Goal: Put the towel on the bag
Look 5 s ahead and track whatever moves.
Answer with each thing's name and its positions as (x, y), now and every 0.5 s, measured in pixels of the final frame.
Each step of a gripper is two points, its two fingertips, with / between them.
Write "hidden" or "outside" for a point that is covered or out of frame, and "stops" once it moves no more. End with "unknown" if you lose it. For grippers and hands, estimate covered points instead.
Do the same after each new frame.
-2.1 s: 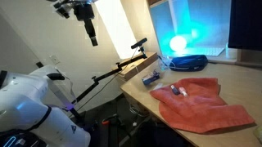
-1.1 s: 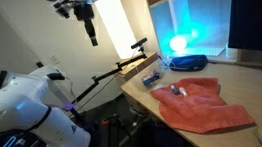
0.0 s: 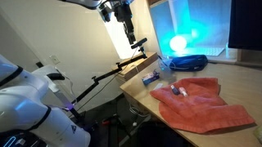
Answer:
orange towel: (198, 107) (198, 107) (198, 107) (198, 107) (198, 107) (198, 107) (198, 107) (198, 107) (198, 108) (201, 108) (205, 107)
gripper: (134, 42)/(132, 44) (137, 49)/(136, 50) (136, 48)/(135, 48) (154, 57)/(152, 50) (165, 79)/(164, 69) (170, 92)/(175, 82) (170, 97)/(176, 87) (172, 102)/(177, 92) (182, 121)/(187, 109) (188, 125)/(192, 113) (196, 115)/(197, 111)

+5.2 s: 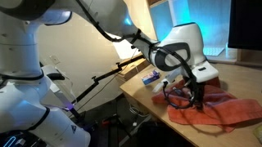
orange towel: (207, 106) (215, 103) (214, 102) (212, 101) (197, 92) (194, 87) (205, 94) (214, 117) (203, 139) (219, 136) (237, 123)
gripper: (200, 109)/(201, 107) (211, 92)/(211, 90) (208, 85)/(209, 83) (196, 83)/(197, 81) (184, 69)/(185, 68) (184, 66)/(185, 64) (189, 62)/(190, 60) (206, 87)/(208, 84) (195, 123)/(199, 122) (218, 116)/(222, 115) outside

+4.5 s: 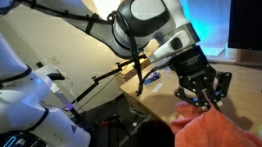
orange towel: (218, 136) (236, 123) (253, 110) (259, 75) (260, 54) (257, 79) (260, 78) hidden hidden hidden (255, 85)
gripper: (215, 117)/(219, 116) outside outside outside outside outside outside outside outside outside outside

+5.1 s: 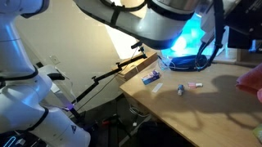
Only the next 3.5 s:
orange towel: (255, 85) (253, 94) (251, 103) (248, 111) stops
gripper: outside outside (239, 86)/(255, 69) (196, 78)/(206, 63) (179, 78)/(186, 65) stops

